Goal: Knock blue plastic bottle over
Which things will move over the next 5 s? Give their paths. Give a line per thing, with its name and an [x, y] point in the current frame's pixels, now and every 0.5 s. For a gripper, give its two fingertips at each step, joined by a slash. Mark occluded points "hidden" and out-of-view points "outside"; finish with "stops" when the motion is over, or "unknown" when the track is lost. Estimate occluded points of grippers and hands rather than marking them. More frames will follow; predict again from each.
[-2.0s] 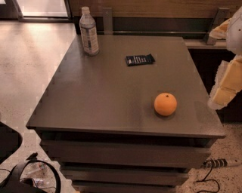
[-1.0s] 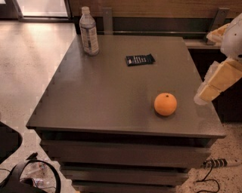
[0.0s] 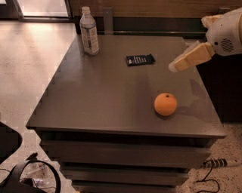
robot gripper: [171, 68]/[202, 20] [153, 55]/[183, 11] [138, 44]/[166, 4] [135, 45]/[163, 6] [126, 46]/[155, 13] [117, 48]/[145, 18] [109, 48]/[134, 22] [101, 47]/[126, 22] [94, 46]/[120, 22] [87, 46]/[115, 22] [81, 46]/[108, 23]

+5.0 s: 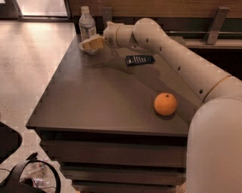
clear plastic water bottle: [89, 33] [89, 33] [89, 33] [88, 33] [86, 33] [86, 33] [89, 32] [92, 31] [94, 33] [94, 38] [94, 42]
robot gripper: [81, 46]/[108, 23] [79, 45]/[104, 24] [79, 42]/[97, 27] [80, 40]/[90, 30] [80, 39]/[89, 31] [81, 39]/[89, 31] [84, 38]/[90, 30] [86, 38]/[93, 30] [88, 40]/[94, 32] [89, 43]/[94, 36] [89, 47]/[95, 39]

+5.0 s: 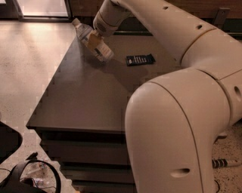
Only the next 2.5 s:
clear plastic water bottle: [94, 42] [94, 48] [90, 52] [85, 54] [83, 56] [83, 56]
robot gripper: [89, 47]/[95, 39] [89, 52]/[94, 44] [86, 57]/[91, 48] [82, 59]/[87, 50] [80, 60]/[85, 51] [80, 61]/[84, 52]

